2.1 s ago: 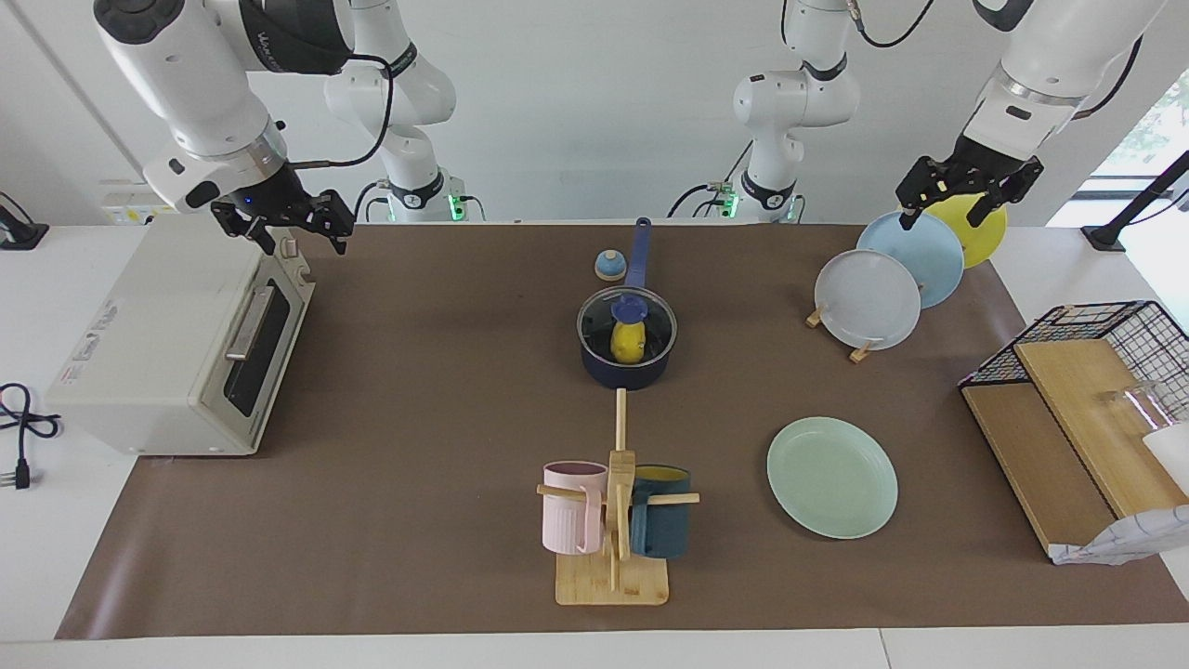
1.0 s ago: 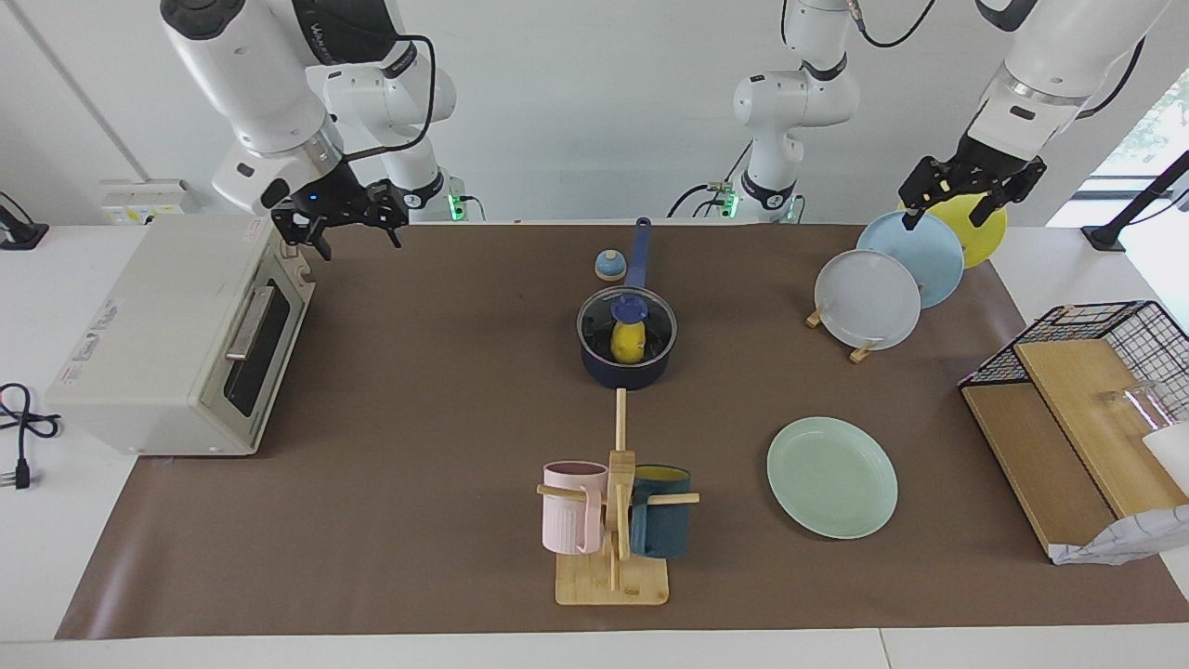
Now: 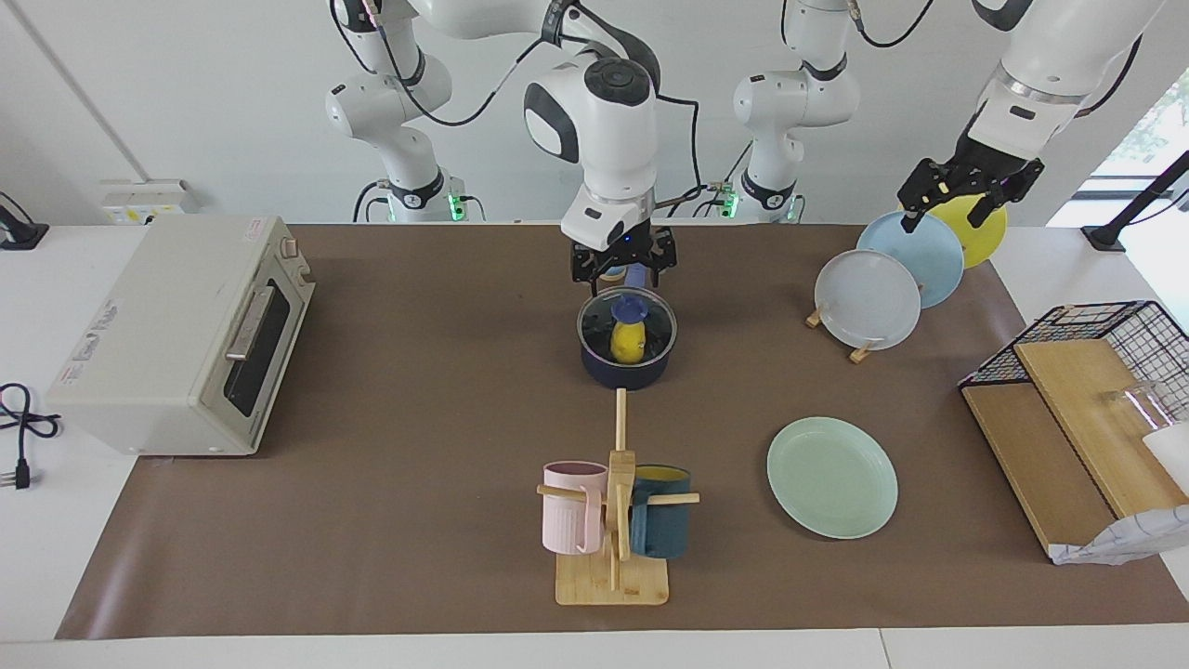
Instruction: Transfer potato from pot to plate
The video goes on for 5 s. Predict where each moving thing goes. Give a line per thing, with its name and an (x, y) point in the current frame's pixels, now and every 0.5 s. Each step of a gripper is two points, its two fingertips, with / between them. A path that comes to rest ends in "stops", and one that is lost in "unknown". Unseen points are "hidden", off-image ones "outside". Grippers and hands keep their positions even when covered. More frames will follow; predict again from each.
glass lid with blue knob: (626, 325) (626, 325) (626, 325) (626, 325) (623, 325) (539, 357) (428, 380) (385, 399) stops
robot's left gripper: (911, 228)/(974, 222) (911, 230)/(969, 224) (937, 235)/(941, 235) (928, 237)/(951, 235) (912, 233)/(974, 227) (909, 236)/(972, 230) (759, 246)/(823, 245) (620, 270)/(675, 270) (605, 319)/(655, 318) (601, 325)/(649, 323) (596, 330)/(643, 328)
robot's right gripper: (595, 293)/(651, 285) (601, 315)/(653, 306) (603, 318)/(653, 309) (605, 320)/(649, 312) (609, 320)/(643, 313) (527, 348)/(565, 337) (406, 376)/(445, 363) (359, 402)/(394, 386) (358, 400)/(395, 384) (336, 379)/(391, 357) (303, 294)/(370, 283)

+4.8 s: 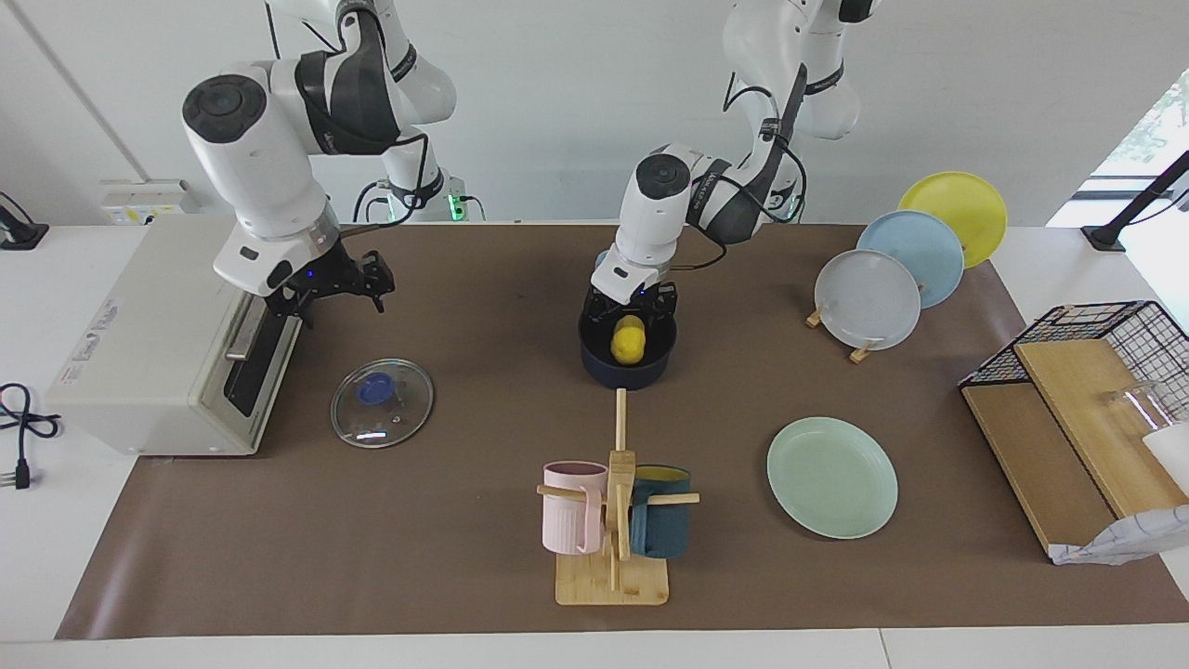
yellow potato: (628, 340) (626, 340) (624, 340) (622, 340) (622, 340) (687, 321) (827, 384) (860, 455) (849, 492) stops
robot's left gripper: (600, 327)/(648, 325) (592, 330)/(639, 327) (590, 329)/(637, 326) (596, 332)/(638, 330) (603, 334)/(631, 333) (657, 306)/(690, 304) (823, 364)/(858, 364) (859, 461)/(892, 463) (833, 478)/(864, 479) (826, 471)/(865, 474) (854, 422)/(913, 427)
robot's right gripper: (314, 327)/(378, 312) (285, 259)/(353, 254) (279, 253)/(347, 249) (273, 250)/(340, 246) (267, 249)/(334, 247) (265, 247)/(333, 245) (267, 248)/(335, 245) (266, 248)/(334, 245) (261, 247)/(329, 245) stops

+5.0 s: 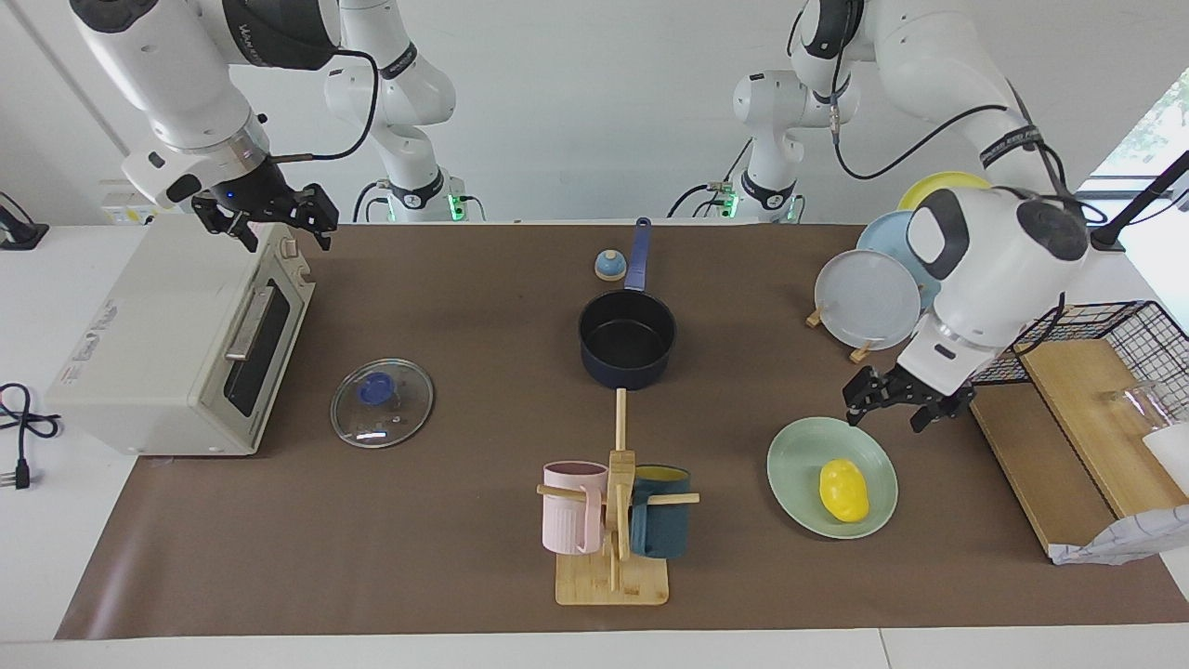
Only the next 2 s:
robot's left gripper: (854, 422)/(913, 427) (914, 281)/(981, 282) (894, 241)/(957, 242) (888, 219)/(951, 220) (887, 222)/(950, 223)

